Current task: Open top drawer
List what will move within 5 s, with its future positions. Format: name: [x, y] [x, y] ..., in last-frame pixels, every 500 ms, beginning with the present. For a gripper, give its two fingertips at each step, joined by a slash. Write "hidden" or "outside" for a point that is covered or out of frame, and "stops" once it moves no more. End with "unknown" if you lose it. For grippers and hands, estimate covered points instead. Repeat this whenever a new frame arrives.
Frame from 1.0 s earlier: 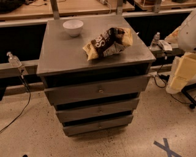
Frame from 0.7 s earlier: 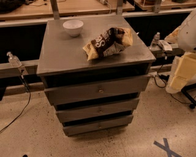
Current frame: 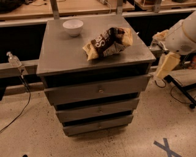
robot gripper: [153, 37]/[156, 79] [146, 45]/[153, 83] [144, 46]/[152, 84] [138, 54]/[147, 94] [129, 65]/[138, 105] [124, 71]/[132, 108] [122, 75]/[130, 111] [120, 76]/[127, 107] [119, 77]/[123, 100] [119, 77]/[125, 100] [122, 79]/[129, 105]

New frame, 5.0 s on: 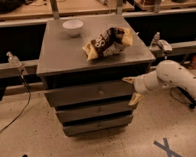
gray wooden drawer: [98, 86] [98, 86] [98, 86] [98, 86] [98, 86] [98, 87] [99, 90] [100, 94] [101, 99] [102, 102] [102, 102]
robot gripper: [122, 79]/[129, 105] [125, 86]/[134, 113] [121, 81]/[129, 106] [115, 77]/[123, 101] [108, 78]/[115, 98] [108, 81]/[117, 104] [112, 87]/[123, 111] [114, 93]/[127, 118] [117, 101]/[132, 128] [121, 106]/[135, 132] [126, 94]/[139, 126]

